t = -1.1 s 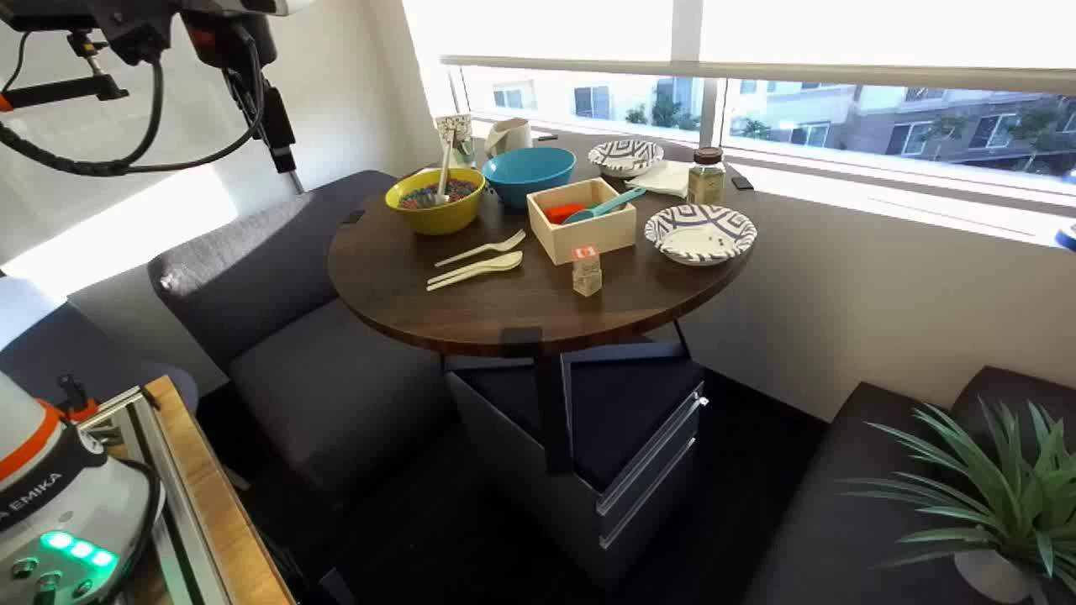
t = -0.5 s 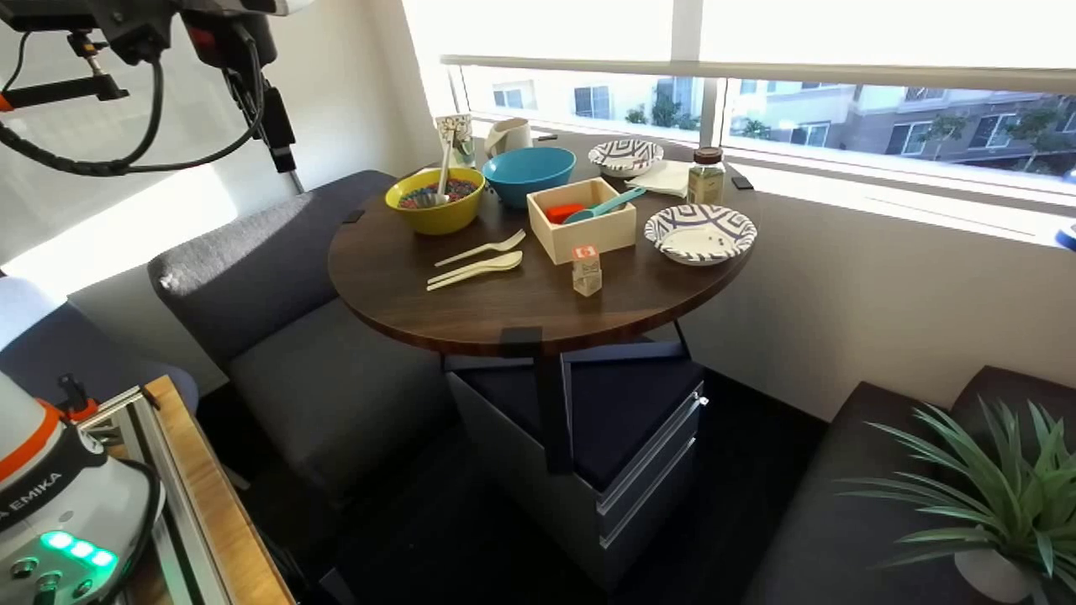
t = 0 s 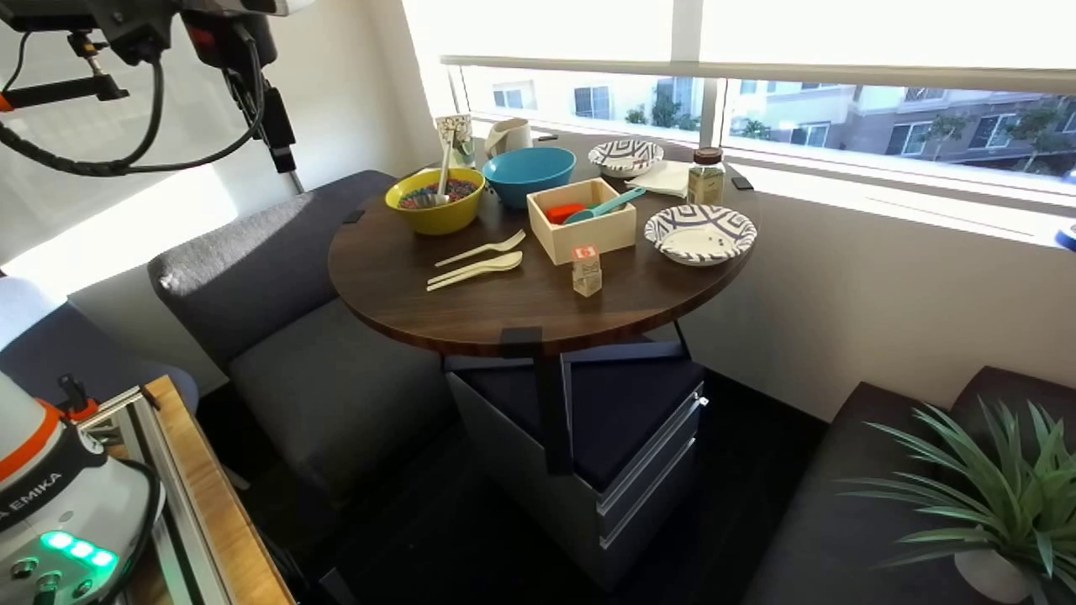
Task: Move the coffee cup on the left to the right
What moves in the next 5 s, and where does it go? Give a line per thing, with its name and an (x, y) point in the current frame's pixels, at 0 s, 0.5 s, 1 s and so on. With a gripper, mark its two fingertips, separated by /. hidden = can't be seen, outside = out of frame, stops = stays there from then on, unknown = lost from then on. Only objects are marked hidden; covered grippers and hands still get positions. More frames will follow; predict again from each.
gripper: (287, 170)/(264, 141) (319, 132)/(288, 109) (371, 120)/(338, 100) (420, 123)/(396, 103) (447, 118)/(431, 97) (449, 112)/(433, 91) (451, 111)/(434, 90) (461, 117)/(444, 96) (466, 125)/(451, 107) (466, 129)/(456, 118) (468, 129)/(463, 124)

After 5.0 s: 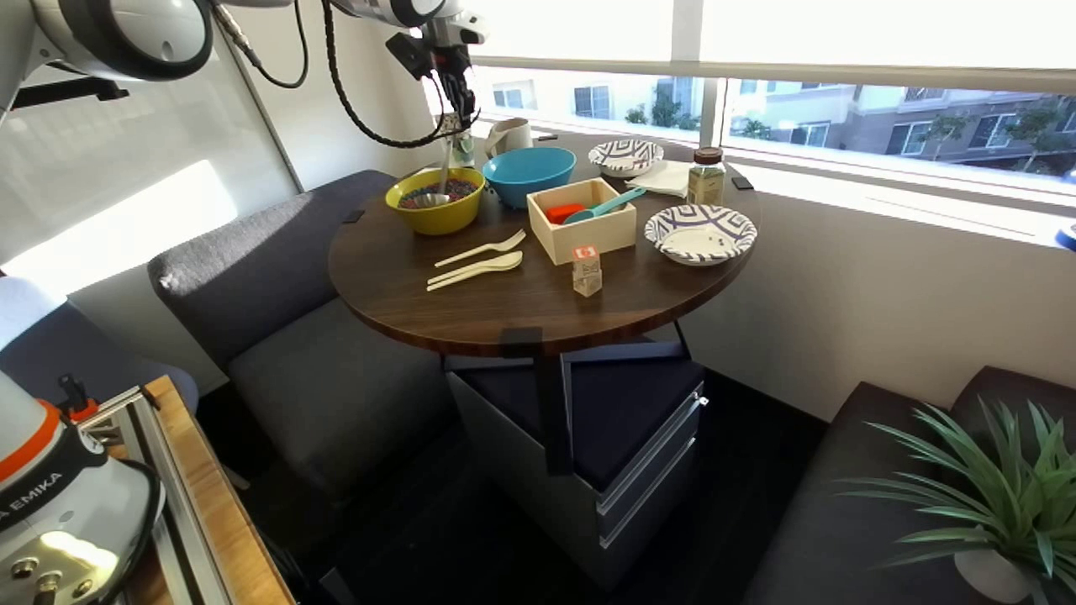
patterned paper coffee cup: (457, 141) (459, 129) (482, 118) (521, 104) (548, 114) (560, 126) (560, 136) stops
gripper: (468, 129)/(463, 124) (469, 123)/(468, 122) (491, 109)/(491, 109) (521, 97)/(521, 96) (550, 110)/(550, 109) (556, 121)/(556, 120) (556, 128)/(556, 126) (552, 118)/(553, 105) (525, 69)/(512, 53) (494, 79)/(472, 74) (478, 68)/(450, 69)

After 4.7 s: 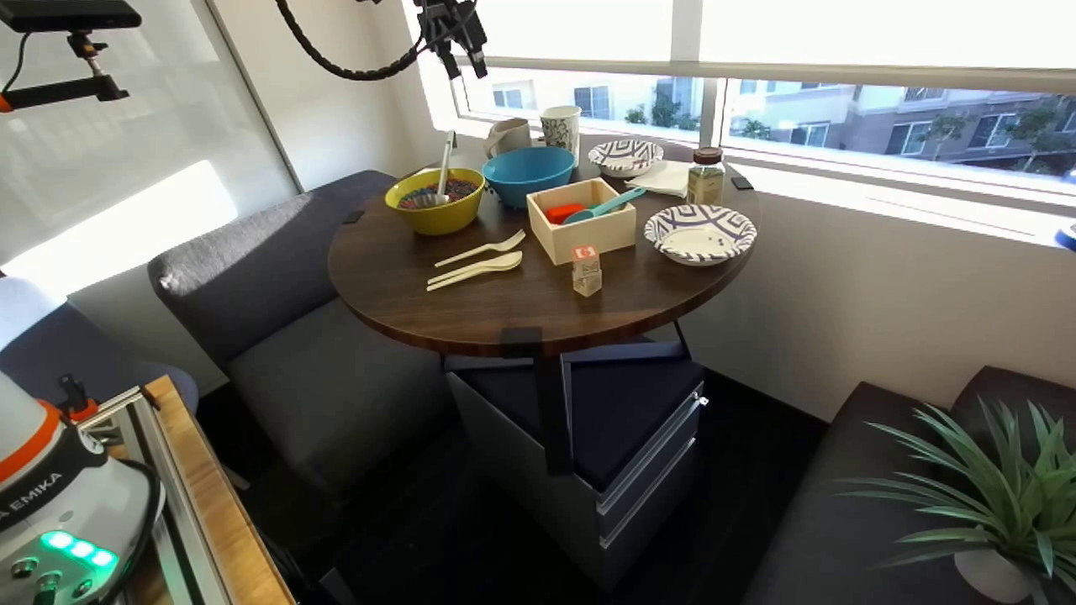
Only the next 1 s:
gripper: (484, 78)/(458, 79) (470, 70)/(442, 70) (455, 95)/(423, 90)

